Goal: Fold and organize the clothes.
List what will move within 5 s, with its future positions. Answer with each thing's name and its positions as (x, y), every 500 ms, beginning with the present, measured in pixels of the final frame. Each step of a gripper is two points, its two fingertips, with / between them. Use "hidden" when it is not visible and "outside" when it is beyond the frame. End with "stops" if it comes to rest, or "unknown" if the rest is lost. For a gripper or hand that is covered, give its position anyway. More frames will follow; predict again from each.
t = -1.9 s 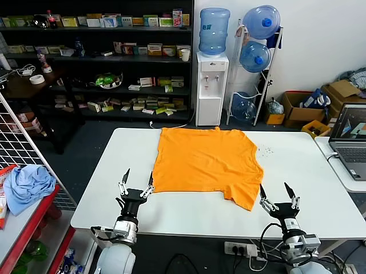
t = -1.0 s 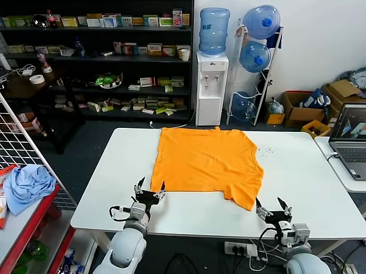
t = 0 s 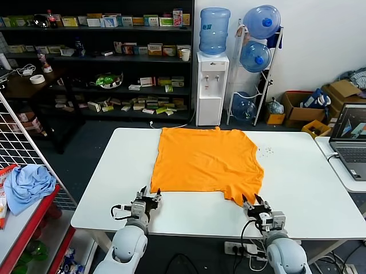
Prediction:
orange T-shirt: (207, 162) (206, 162) (207, 166) (210, 179) (210, 180) (210, 173) stops
left gripper: (146, 186)/(160, 188) (150, 189)/(153, 189) (150, 194)/(152, 194) (146, 200)/(148, 200) (147, 199)/(149, 199) (151, 190)/(153, 190) (153, 182)/(155, 182) (152, 175)/(156, 176) (145, 176)/(157, 178) (142, 181)/(160, 183) (144, 186)/(157, 187)
right gripper: (242, 194)/(255, 194) (248, 195)/(250, 195) (252, 200)/(254, 200) (259, 216)/(262, 216) (261, 210)/(263, 210) (260, 190)/(262, 190) (258, 178)/(261, 178) (252, 174)/(257, 173) (251, 181)/(265, 178) (253, 192)/(273, 189) (258, 197)/(273, 195)

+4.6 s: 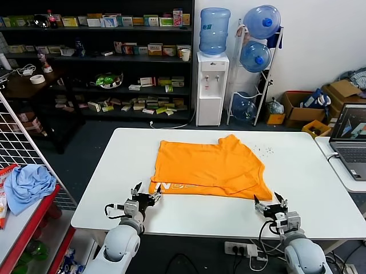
orange T-shirt: (210, 169) (210, 171) (210, 174) (211, 178) (212, 182) stops
left gripper: (141, 182)/(160, 184) (144, 187)/(156, 188) (147, 192)/(152, 192) (148, 196)/(150, 196) (146, 198)/(150, 199) (143, 189)/(156, 192) (148, 169)/(166, 173) (159, 150)/(176, 154) (162, 150)/(174, 148) (165, 152)/(172, 151) (167, 153)/(170, 153)
right gripper: (254, 195)/(274, 192) (259, 198)/(272, 196) (265, 201)/(270, 201) (267, 207)/(268, 208) (266, 216)/(271, 216) (263, 212)/(278, 209) (258, 183)/(280, 179) (257, 160)/(276, 158) (248, 154)/(265, 153) (242, 154)/(255, 155) (241, 154)/(249, 155)

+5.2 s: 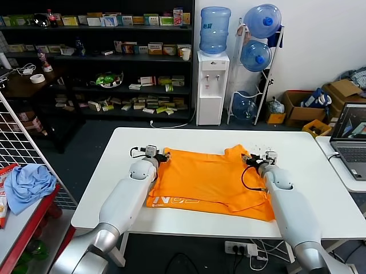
orange T-shirt: (212, 182) (212, 182) (212, 183) (212, 183) (211, 183) (210, 186) (209, 192) (210, 196) stops
left gripper: (168, 154)/(170, 153) (166, 154)/(168, 154) (165, 154)/(166, 155) (164, 155)/(166, 155) (163, 156)/(164, 157) (157, 159)/(159, 160) (150, 167)/(152, 167) (151, 180)/(157, 181) (148, 185)/(160, 187) (149, 187)/(160, 189) (155, 191)/(157, 190)
right gripper: (241, 154)/(248, 155) (242, 154)/(248, 155) (242, 154)/(247, 155) (241, 155)/(247, 155) (247, 155)/(248, 155) (252, 162)/(254, 162) (256, 179)/(258, 179) (256, 194)/(262, 192) (252, 199)/(267, 196) (248, 200)/(270, 196) (248, 198)/(269, 195)

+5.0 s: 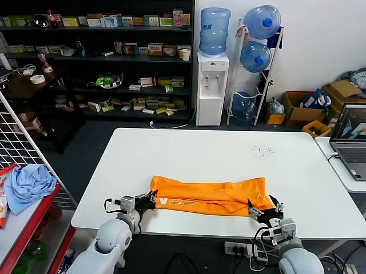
orange T-shirt: (210, 197) (187, 194) (174, 191) (169, 189) (165, 188) (171, 189) (175, 191) stops
left gripper: (155, 191)/(157, 190) (132, 184)/(134, 183) (129, 180)/(132, 180) (141, 179)/(143, 179) (155, 179)/(158, 180) (176, 180)/(184, 182) (188, 178)/(201, 182) (162, 177)/(180, 179) (141, 182)/(159, 182) (144, 188)/(158, 187) (150, 189)/(158, 187)

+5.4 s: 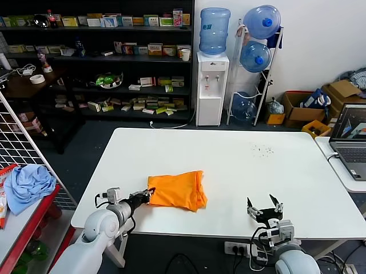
orange T-shirt: (177, 191) (160, 187) (112, 175) (75, 166) (88, 167) (112, 175) (134, 178) (157, 180) (180, 182) (184, 182) (184, 182)
left gripper: (153, 188)/(155, 188) (136, 186)/(138, 184) (88, 171)/(90, 170) (58, 159)/(60, 158) (84, 164)/(86, 163) (127, 174)/(129, 174) (153, 174)/(159, 174) (175, 171)/(187, 170) (196, 168)/(214, 166) (176, 159)/(195, 159) (159, 162)/(178, 163)
right gripper: (248, 197)/(269, 194) (245, 196)/(267, 193) (242, 193)/(264, 190) (240, 193)/(262, 190) (241, 195)/(263, 192) (243, 198)/(264, 195) (242, 196)/(264, 193) (241, 192)/(262, 190) (240, 189)/(261, 188) (224, 177)/(243, 177) (212, 173)/(225, 174)

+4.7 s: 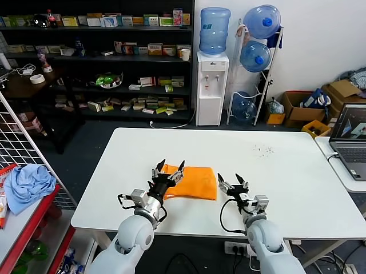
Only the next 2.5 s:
orange T-shirt: (184, 182) (184, 182) (187, 182) (194, 181) stops
left gripper: (165, 159)/(184, 160) (154, 164)/(174, 166) (153, 167)/(173, 168) (147, 166)/(167, 168) (141, 168)/(162, 170) (135, 170)/(156, 174)
right gripper: (218, 173)/(236, 174) (208, 173)/(218, 174) (213, 175)/(215, 175) (222, 173)/(229, 172) (238, 176)/(252, 174) (260, 181)/(281, 179)

